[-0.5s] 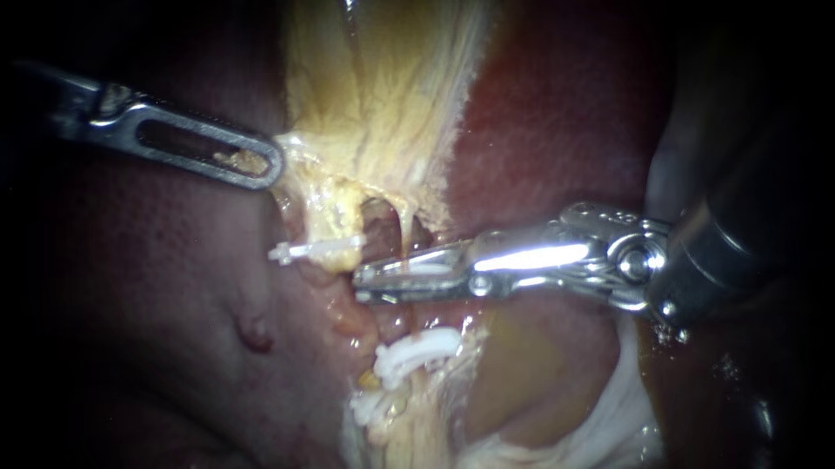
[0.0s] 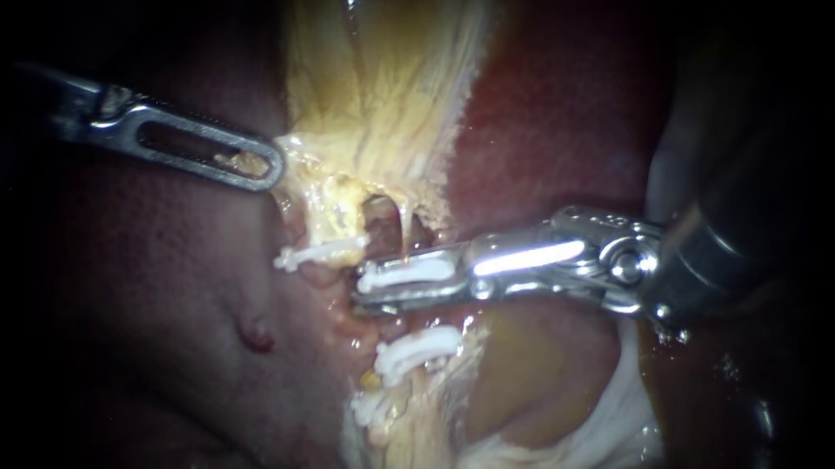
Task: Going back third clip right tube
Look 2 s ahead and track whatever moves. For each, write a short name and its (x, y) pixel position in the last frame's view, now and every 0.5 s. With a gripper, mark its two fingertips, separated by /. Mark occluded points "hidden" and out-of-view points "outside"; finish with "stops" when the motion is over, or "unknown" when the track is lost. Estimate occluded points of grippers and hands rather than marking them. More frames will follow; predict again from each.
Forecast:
white surgical clip: (408, 274) (415, 257) (410, 257) (408, 257) (419, 257)
right gripper: (359, 271)/(354, 305) (374, 241)/(367, 305) (402, 225)/(394, 298) (467, 218)/(467, 296) (501, 215)/(505, 299)

